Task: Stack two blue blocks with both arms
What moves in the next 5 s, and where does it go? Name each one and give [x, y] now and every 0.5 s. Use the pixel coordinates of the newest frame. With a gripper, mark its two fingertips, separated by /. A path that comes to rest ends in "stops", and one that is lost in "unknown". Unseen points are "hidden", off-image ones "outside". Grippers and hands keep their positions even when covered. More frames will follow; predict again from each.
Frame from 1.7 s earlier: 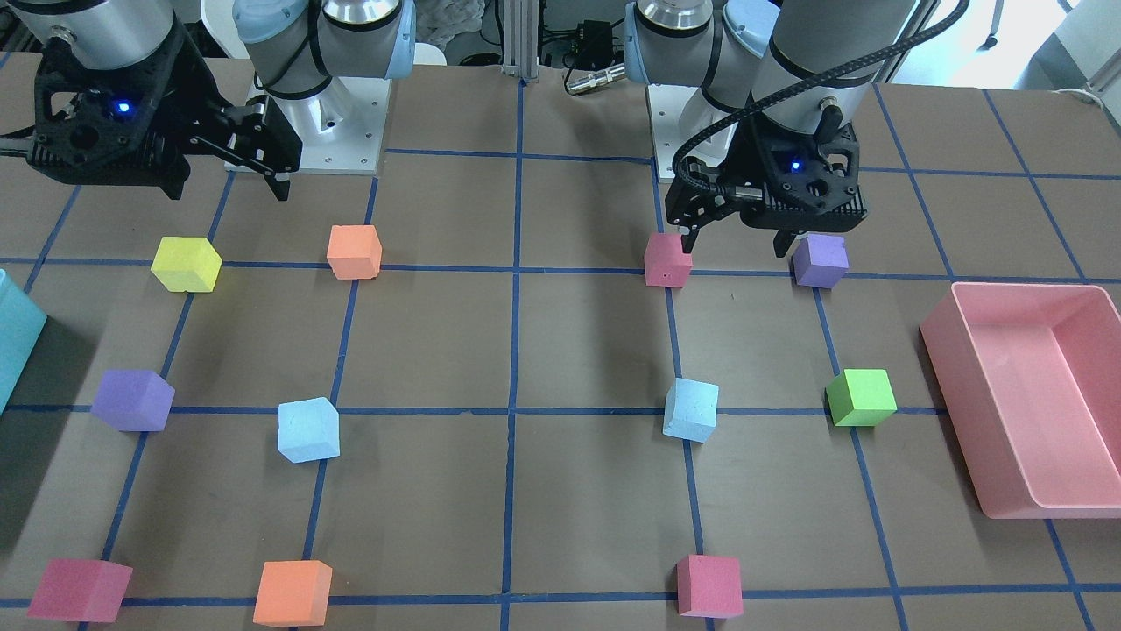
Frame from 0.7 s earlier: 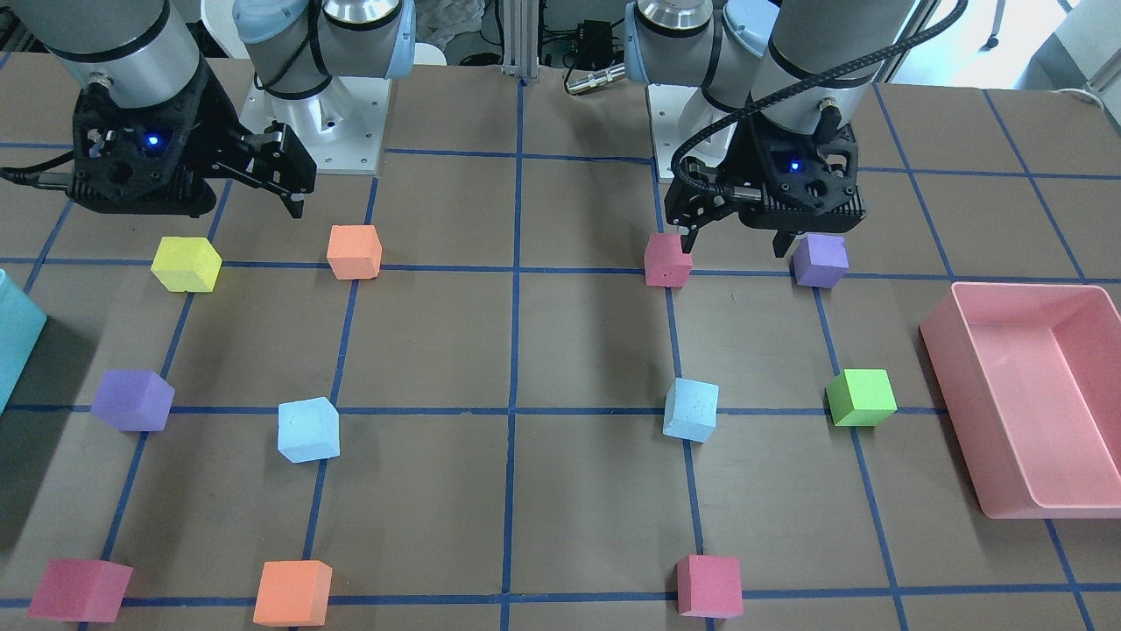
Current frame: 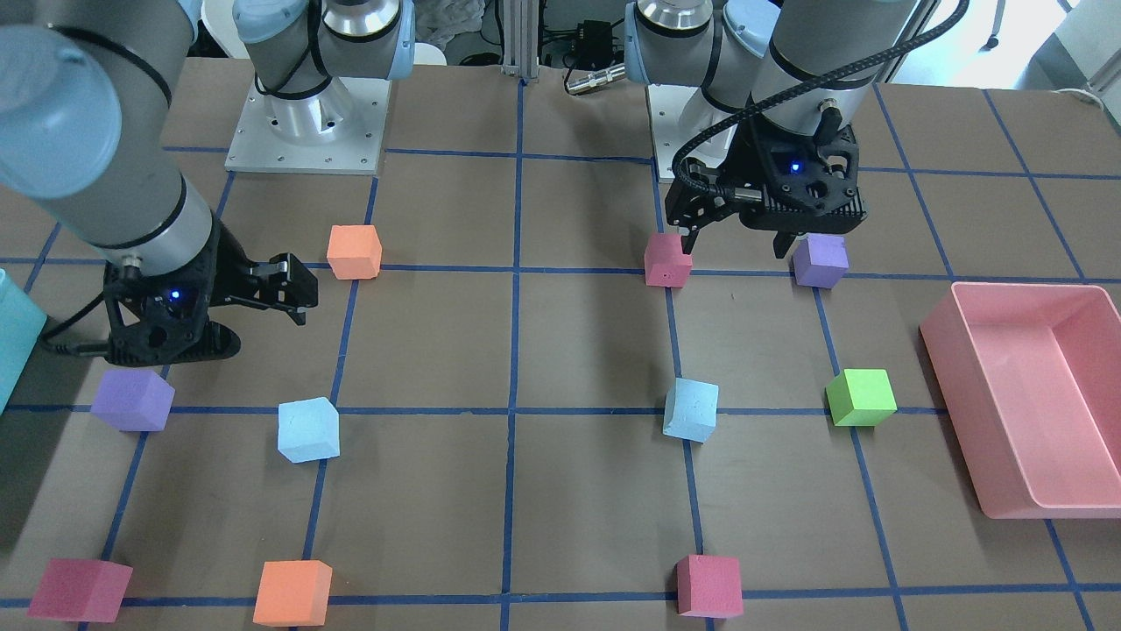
light blue block: [308, 429] [308, 429] [308, 429] [309, 429] [312, 426] [314, 423] [324, 416] [417, 351] [466, 306] [493, 287] [501, 289]
light blue block: [690, 408] [690, 408] [690, 408] [690, 408] [690, 408] [690, 408] [690, 408] [690, 408] [697, 412] [702, 398] [704, 369]
robot's left gripper: [773, 252]/[689, 248] [773, 252]/[690, 248] [774, 252]/[690, 248] [774, 252]/[690, 249] [767, 267]/[686, 264] [756, 322]/[681, 312] [734, 396]/[668, 378] [729, 426]/[669, 408] [716, 425]/[678, 415] [727, 422]/[692, 414] [727, 385]/[691, 381]
robot's right gripper: [299, 321]/[211, 330] [301, 387]/[218, 405] [320, 417]/[245, 432] [330, 416]/[261, 429] [344, 417]/[278, 431] [332, 422]/[285, 433] [344, 409]/[304, 415] [437, 343]/[400, 343] [491, 288]/[458, 285] [517, 274]/[486, 273] [524, 272]/[490, 272]

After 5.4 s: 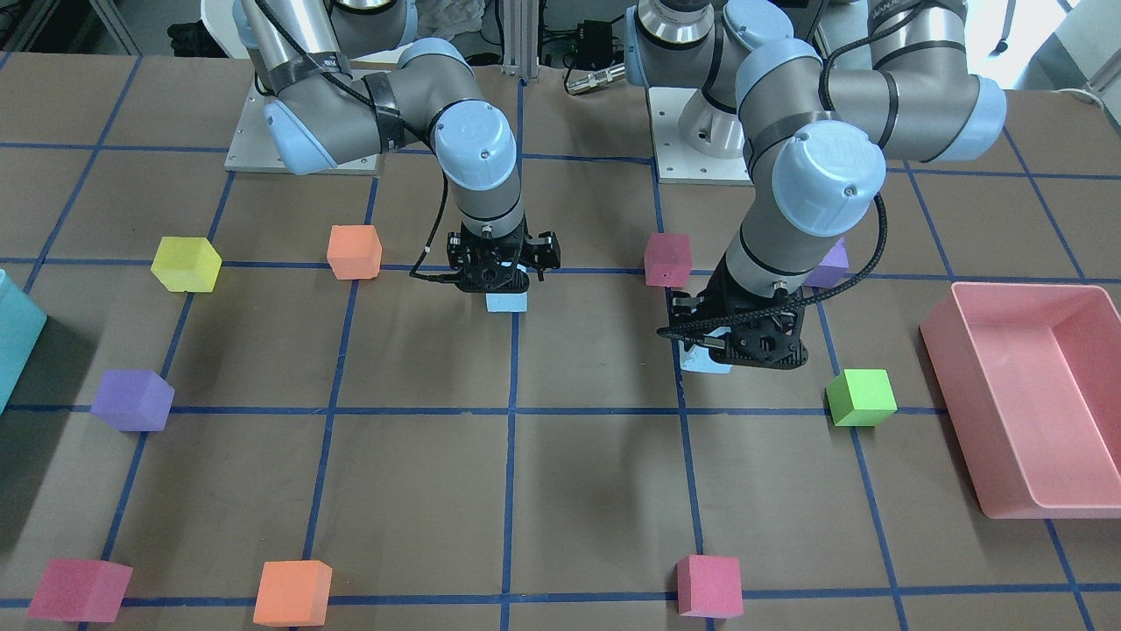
light blue block: [706, 347] [643, 297] [593, 275] [552, 272] [512, 269] [504, 265] stops
robot's left gripper: [723, 349]/[687, 345] [664, 297]/[627, 296] [585, 252]/[549, 249] [540, 245]/[505, 241] [520, 268]/[487, 268] [518, 273]/[486, 272] [526, 273]/[488, 274] [537, 264]/[475, 264] [598, 237]/[528, 240] [705, 222]/[628, 226] [781, 227]/[703, 234]
robot's right gripper: [538, 275]/[480, 275] [527, 289]/[466, 288] [440, 322]/[372, 321] [342, 296]/[263, 292] [281, 249]/[188, 241] [265, 246]/[170, 236] [268, 245]/[174, 235] [270, 245]/[176, 235] [270, 240]/[176, 230] stops

